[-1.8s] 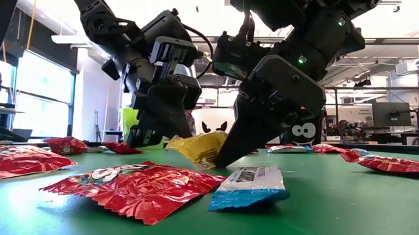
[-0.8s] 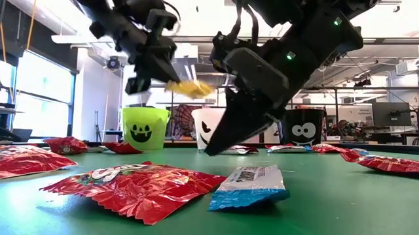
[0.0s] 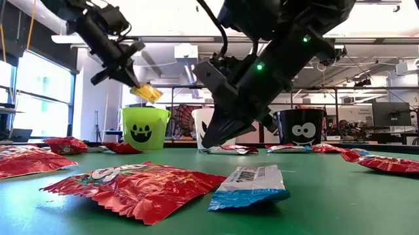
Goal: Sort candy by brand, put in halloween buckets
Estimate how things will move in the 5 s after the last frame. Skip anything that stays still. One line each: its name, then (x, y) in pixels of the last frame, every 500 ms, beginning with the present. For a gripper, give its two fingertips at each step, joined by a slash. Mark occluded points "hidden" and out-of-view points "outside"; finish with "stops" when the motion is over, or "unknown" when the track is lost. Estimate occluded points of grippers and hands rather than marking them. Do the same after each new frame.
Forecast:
yellow candy packet: (147, 93) (142, 108) hidden hidden hidden hidden hidden hidden hidden hidden hidden
robot's left gripper: (139, 89)/(139, 89) (137, 110)/(137, 110) (138, 104)/(142, 102) (150, 109)/(150, 109) (150, 108)/(150, 108) (154, 69)/(154, 69) (152, 40)/(152, 40) (145, 43)/(145, 43) (129, 66)/(129, 66) (105, 103)/(105, 102) (127, 118)/(123, 118)
robot's right gripper: (204, 147)/(204, 147) (205, 146)/(205, 146) (205, 147)/(205, 147) (205, 146)/(205, 146) (205, 146)/(205, 146) (201, 147)/(201, 147) (190, 127)/(190, 127) (197, 91)/(197, 91) (209, 82)/(209, 82) (211, 86)/(211, 86) (212, 88)/(212, 88)

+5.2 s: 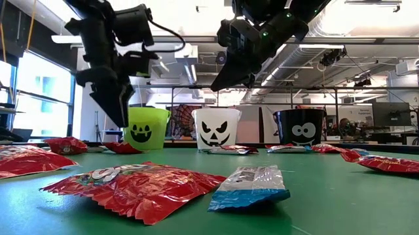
red Skittles packet: (122, 148) (122, 148) (133, 132) (147, 113) (161, 93) (176, 78) (192, 64) (206, 74) (212, 103) (215, 112) (216, 114)
robot's left gripper: (127, 127)/(122, 127) (128, 137)/(124, 138) (128, 148)/(123, 151) (133, 139)/(133, 139) (161, 88)/(161, 88) (179, 49)/(179, 49) (189, 44)/(189, 44) (209, 65)/(209, 65) (216, 95)/(216, 95) (220, 105)/(220, 105) (221, 106)/(221, 106)
robot's right gripper: (213, 90)/(213, 90) (214, 91)/(214, 91) (214, 91)/(214, 91) (214, 91)/(214, 91) (211, 89)/(211, 89) (206, 84)/(206, 84) (220, 91)/(220, 91) (231, 78)/(231, 78) stops

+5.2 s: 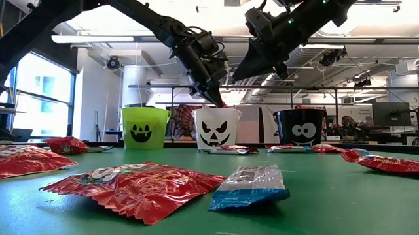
red Skittles packet: (238, 149) (238, 149) (238, 149) (238, 149) (238, 149) (238, 149) (238, 149) (238, 149) (238, 149) (238, 149) (225, 140)
robot's left gripper: (221, 106)/(221, 105) (219, 105)/(222, 105) (223, 85)/(223, 85) (231, 66)/(231, 66) (237, 65)/(237, 65) (226, 54)/(226, 54) (202, 40)/(202, 40) (177, 23)/(177, 23) (163, 18)/(163, 18) stops
robot's right gripper: (234, 79)/(234, 79) (234, 79)/(234, 79) (241, 88)/(241, 88) (244, 90)/(244, 90) (249, 108)/(249, 108) (254, 112)/(254, 112) (252, 112)/(252, 113) (250, 117)/(256, 121) (252, 144)/(252, 138) (249, 154)/(249, 151) (240, 142)/(240, 142)

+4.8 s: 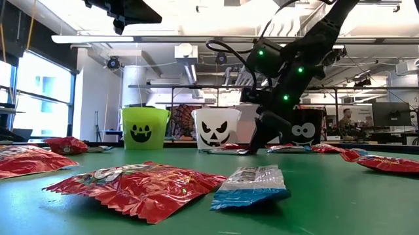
red Skittles packet: (236, 148) (210, 114) (196, 80) hidden hidden hidden hidden hidden hidden hidden hidden
robot's left gripper: (162, 20)/(162, 20) (162, 20)/(162, 20) (160, 26)/(160, 26) (160, 27)/(160, 27) (160, 27)/(160, 27) (155, 32)/(155, 32) (147, 36)/(147, 36) (146, 34)/(146, 34) (143, 39)/(143, 39) stops
robot's right gripper: (249, 152)/(249, 152) (217, 108)/(217, 108) (214, 82)/(214, 82) (220, 109)/(220, 109) (217, 113)/(220, 113) (205, 68)/(210, 73) (243, 40)/(253, 52) (329, 73)/(354, 83) (344, 139)/(371, 143) (351, 166)/(372, 166) (362, 166)/(363, 166)

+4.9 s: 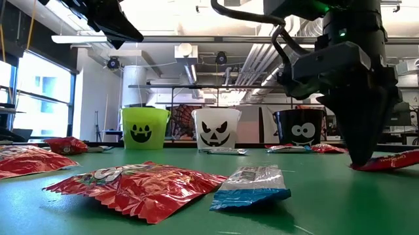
red Skittles packet: (388, 161) (382, 163) (380, 164) (381, 164) (382, 165) (325, 140) (252, 105) (212, 89) (219, 110) hidden hidden
robot's left gripper: (143, 39)/(143, 39) (143, 39)/(143, 39) (138, 45)/(138, 45) (138, 45)/(138, 45) (138, 45)/(138, 45) (138, 45)/(138, 45) (139, 44)/(139, 44) (142, 50)/(142, 50) stops
robot's right gripper: (360, 166)/(362, 166) (347, 138)/(347, 138) (342, 129)/(325, 135) (355, 146)/(333, 154) (373, 168)/(359, 171) (324, 148)/(324, 148) (221, 89)/(221, 89) (214, 82)/(214, 82) (217, 105)/(218, 105) (209, 89)/(215, 92) (203, 88)/(203, 88)

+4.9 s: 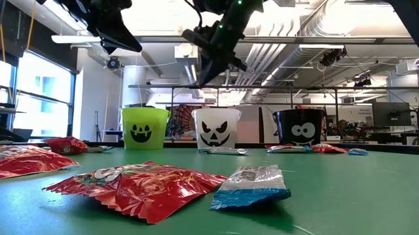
red Skittles packet: (328, 149) (328, 149) (328, 149) (328, 149) (325, 148) (303, 125) (257, 87) (220, 92) (213, 110) hidden hidden
white and blue candy bar: (289, 149) (289, 149) (289, 149) (289, 149) (286, 149) (280, 149) stops
robot's right gripper: (201, 84)/(202, 84) (240, 93)/(240, 93) (311, 116)/(313, 117) (318, 140)/(332, 139) (324, 154)/(328, 153) (315, 130)/(315, 130) (256, 71)/(257, 71) (222, 92)/(222, 92) (218, 113)/(219, 113) (212, 98)/(219, 101) (214, 93)/(214, 93)

